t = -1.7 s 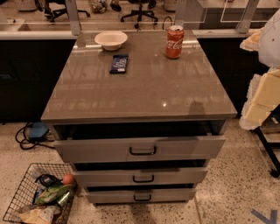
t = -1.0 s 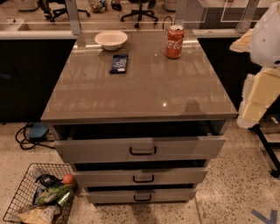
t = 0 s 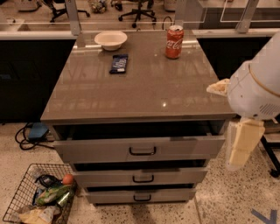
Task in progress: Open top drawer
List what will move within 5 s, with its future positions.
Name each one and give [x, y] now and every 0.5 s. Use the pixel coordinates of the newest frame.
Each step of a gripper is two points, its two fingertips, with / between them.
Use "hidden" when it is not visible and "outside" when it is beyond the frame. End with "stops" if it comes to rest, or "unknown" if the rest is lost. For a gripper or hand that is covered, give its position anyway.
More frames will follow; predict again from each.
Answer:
robot gripper with yellow fingers: [207, 90]/[233, 168] [200, 99]/[227, 181] [190, 109]/[215, 189] [178, 121]/[202, 196] [166, 135]/[190, 207] [156, 139]/[180, 206] [146, 143]/[169, 205] [143, 145]/[165, 205] [142, 147]/[163, 206] [142, 149]/[159, 205] [142, 151]/[152, 199]

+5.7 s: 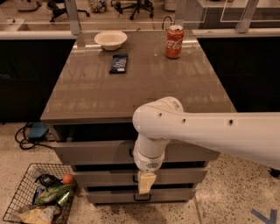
grey top drawer: [140, 143] [139, 147] [139, 152] [139, 153] [139, 154] [139, 155] [139, 155] [138, 158] [138, 159] [138, 161] [138, 163]
robot gripper with yellow fingers: [141, 154]/[143, 192] [141, 159]/[143, 185] [141, 165]/[142, 178] [141, 166]/[142, 178] [142, 168]/[142, 179] [142, 168]/[143, 179] [142, 169]/[143, 180] [142, 173]/[144, 183] [143, 175]/[144, 184] [143, 179]/[145, 186] [146, 184]/[147, 190]

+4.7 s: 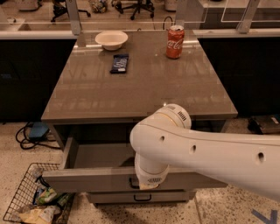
robot gripper with yellow fingers: [143, 180]/[145, 186] [146, 184]/[147, 190] [146, 183]/[147, 189] [146, 177]/[150, 195] [145, 165]/[155, 212] [145, 161]/[156, 218] [145, 171]/[152, 203] [146, 180]/[149, 194] [150, 179]/[152, 185] [161, 163]/[162, 168] [165, 154]/[167, 159]

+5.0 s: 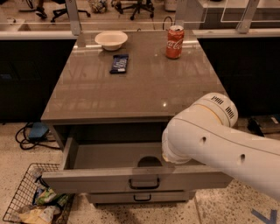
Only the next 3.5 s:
grey top drawer: [138, 163] [138, 163] [138, 166] [137, 172] [137, 177] [136, 180] stops
robot gripper with yellow fingers: [165, 154]/[167, 159] [163, 160]/[165, 164] [163, 168]/[165, 172] [164, 178]/[166, 182] [165, 187]/[167, 192] [165, 190]/[167, 195] stops

